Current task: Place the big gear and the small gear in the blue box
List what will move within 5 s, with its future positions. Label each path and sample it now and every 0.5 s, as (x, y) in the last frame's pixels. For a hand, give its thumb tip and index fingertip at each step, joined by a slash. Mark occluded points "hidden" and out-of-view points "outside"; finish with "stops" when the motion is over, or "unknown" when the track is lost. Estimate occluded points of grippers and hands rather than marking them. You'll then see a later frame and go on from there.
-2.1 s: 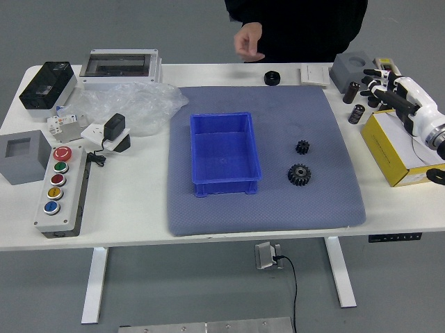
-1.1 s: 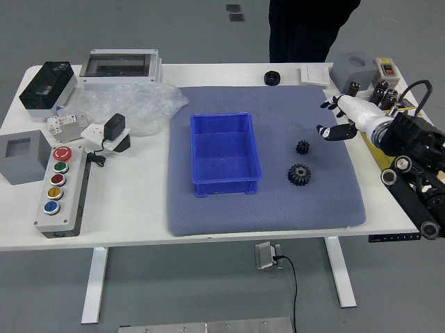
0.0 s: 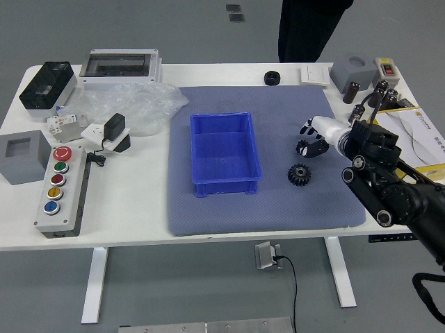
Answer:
white and black robot hand: (300, 148)/(300, 133) (301, 159)/(299, 139) (300, 157)/(298, 137) (301, 159)/(298, 138) (300, 162)/(298, 142) (300, 161)/(298, 145) (302, 152)/(302, 141) (306, 143)/(306, 132) (301, 147)/(306, 120) (296, 153)/(303, 124) (296, 159)/(302, 137)

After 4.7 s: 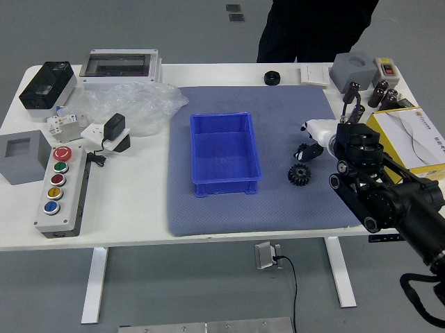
small black gear: (304, 151) (304, 151) (304, 152) (303, 147) (303, 138) (299, 119) (267, 107) (234, 122) (233, 156) (234, 164) (234, 164)
white and black robot hand: (295, 155)/(301, 130) (298, 161)/(303, 142) (300, 162)/(304, 145) (300, 155)/(305, 140) (302, 145)/(306, 132) (298, 127)/(302, 112) (267, 117)/(269, 99) (236, 133)/(235, 115) (229, 143)/(227, 106) (248, 137)/(250, 96) (270, 143)/(275, 110)

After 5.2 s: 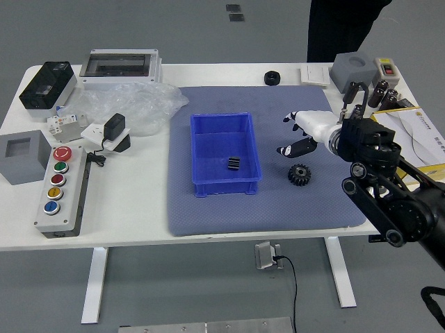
big black gear: (299, 175) (299, 175) (299, 175) (299, 175) (299, 175) (300, 175) (301, 173) (302, 161) (293, 126) (252, 124) (225, 133)
white and black robot hand: (278, 150)/(284, 121) (288, 159)/(294, 135) (288, 173)/(293, 149) (289, 183)/(292, 159) (290, 187)/(293, 163) (293, 189)/(296, 165) (297, 184)/(297, 163) (297, 172)/(299, 151) (289, 137)/(290, 115) (248, 134)/(248, 113) (223, 138)/(223, 112)

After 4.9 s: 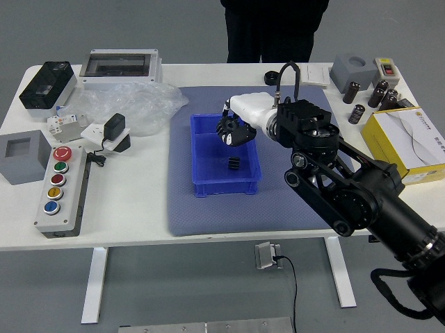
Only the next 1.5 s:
small black gear: (234, 164) (245, 167) stops
big black gear: (228, 128) (212, 155) stops
white and black robot hand: (225, 139)/(224, 117) (218, 135)/(220, 91) (264, 97)/(280, 56) (336, 56)/(349, 34)

